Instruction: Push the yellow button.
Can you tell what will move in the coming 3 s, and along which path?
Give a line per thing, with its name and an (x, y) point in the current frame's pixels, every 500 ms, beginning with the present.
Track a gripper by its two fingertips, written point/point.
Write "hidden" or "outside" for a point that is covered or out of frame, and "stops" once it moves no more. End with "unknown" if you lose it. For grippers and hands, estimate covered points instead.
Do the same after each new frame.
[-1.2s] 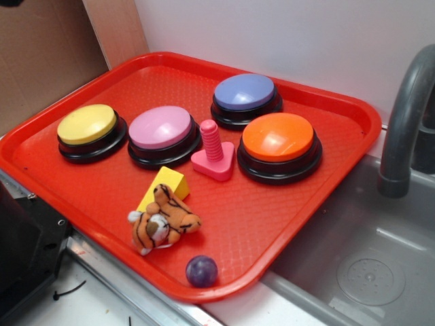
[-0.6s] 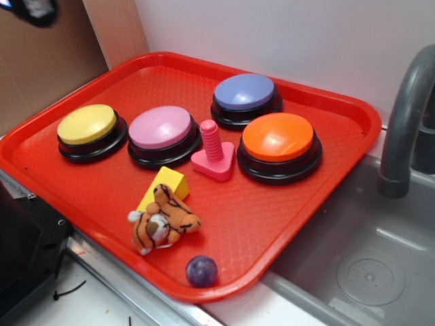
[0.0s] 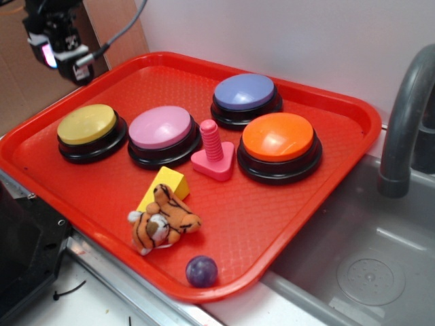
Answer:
robot's right gripper: (61, 65)/(85, 78) (73, 104)/(91, 122) (86, 111)/(104, 129) (76, 92)/(94, 107) (62, 72)/(82, 89) (57, 61)/(77, 79) (55, 54)/(75, 71)

